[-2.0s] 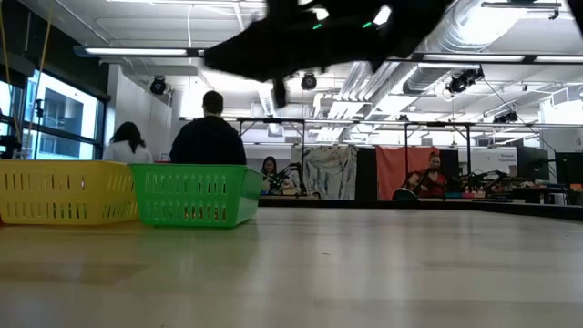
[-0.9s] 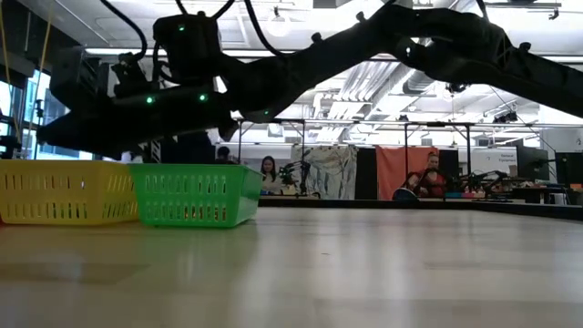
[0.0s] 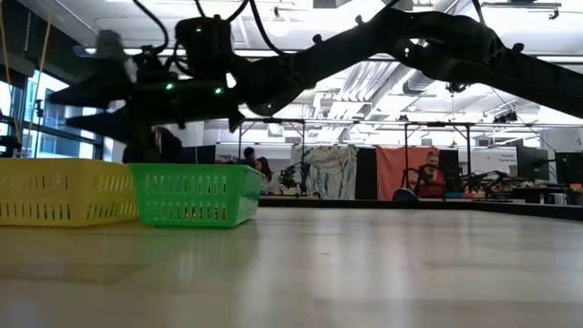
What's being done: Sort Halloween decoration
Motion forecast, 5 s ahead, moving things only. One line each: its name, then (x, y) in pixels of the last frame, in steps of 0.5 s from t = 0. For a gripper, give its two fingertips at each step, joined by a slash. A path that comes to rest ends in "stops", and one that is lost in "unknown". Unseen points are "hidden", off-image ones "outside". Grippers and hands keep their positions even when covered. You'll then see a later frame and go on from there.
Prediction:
robot's right gripper: (46, 97)/(63, 119) (108, 100)/(109, 100) (179, 138)/(179, 138) (235, 124)/(235, 124) (273, 119)/(273, 119) (363, 59)/(363, 59) outside outside outside outside (491, 33)/(490, 58)

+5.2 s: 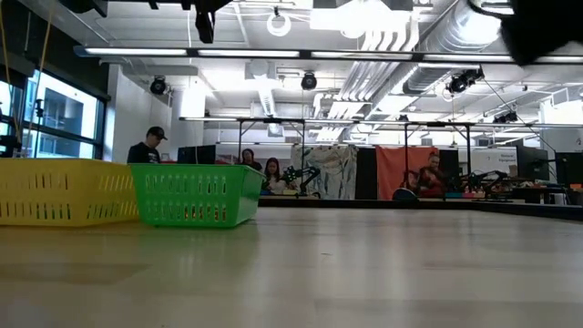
robot's left gripper: outside outside outside outside outside outside (262, 1)/(262, 1) (262, 3)/(262, 3) outside outside outside
robot's right gripper: outside outside outside outside outside outside outside outside outside (474, 154)/(479, 162) (333, 45)/(333, 52)

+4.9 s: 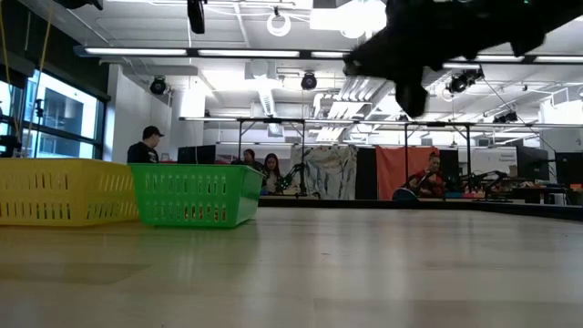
robot's right gripper: (344, 68)/(345, 75) outside outside outside (237, 28)/(238, 33) (162, 55)/(166, 60) (109, 73)/(114, 78) (71, 87)/(77, 92) (60, 108)/(65, 113) (62, 142)/(68, 145) (64, 137)/(71, 142)

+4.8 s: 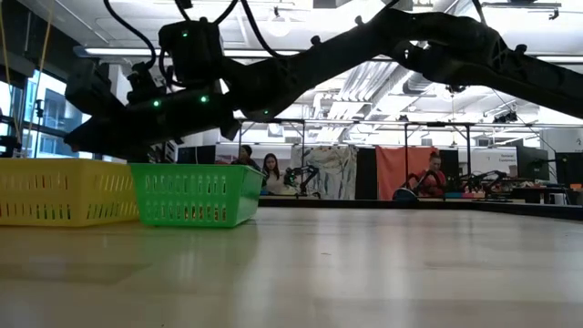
robot's right gripper: (68, 138)/(74, 142) (55, 131)/(75, 146) (71, 116)/(89, 136) (96, 116)/(97, 117) (180, 144)/(180, 144) (241, 155)/(241, 155) (292, 139)/(292, 139) (360, 74)/(360, 74) outside outside outside

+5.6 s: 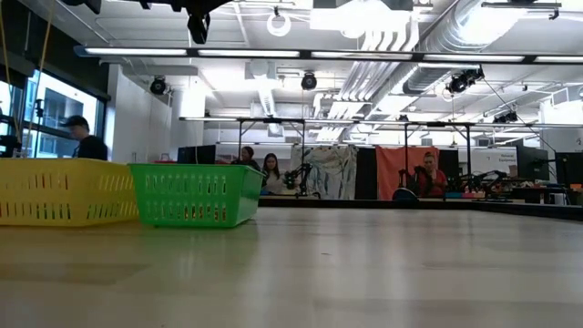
robot's left gripper: outside outside outside outside outside (249, 2)/(249, 2) (249, 2)/(249, 2) (249, 2)/(249, 2) (250, 6)/(250, 6) stops

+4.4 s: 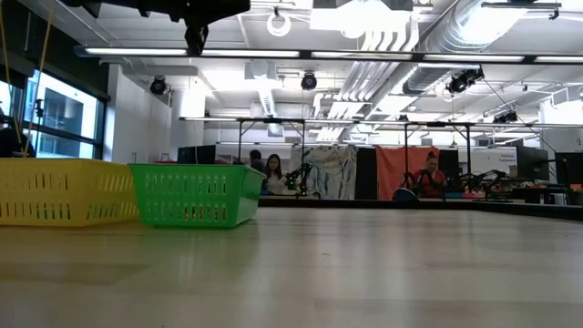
robot's left gripper: (250, 6)/(250, 6) (250, 6)/(250, 6) (249, 12)/(249, 12) (249, 12)/(249, 12) (249, 12)/(249, 12) (249, 12)/(249, 12) (250, 11)/(250, 11) outside outside outside outside
robot's right gripper: outside outside outside outside outside outside (469, 149)/(469, 150) (263, 36)/(263, 38) outside outside outside

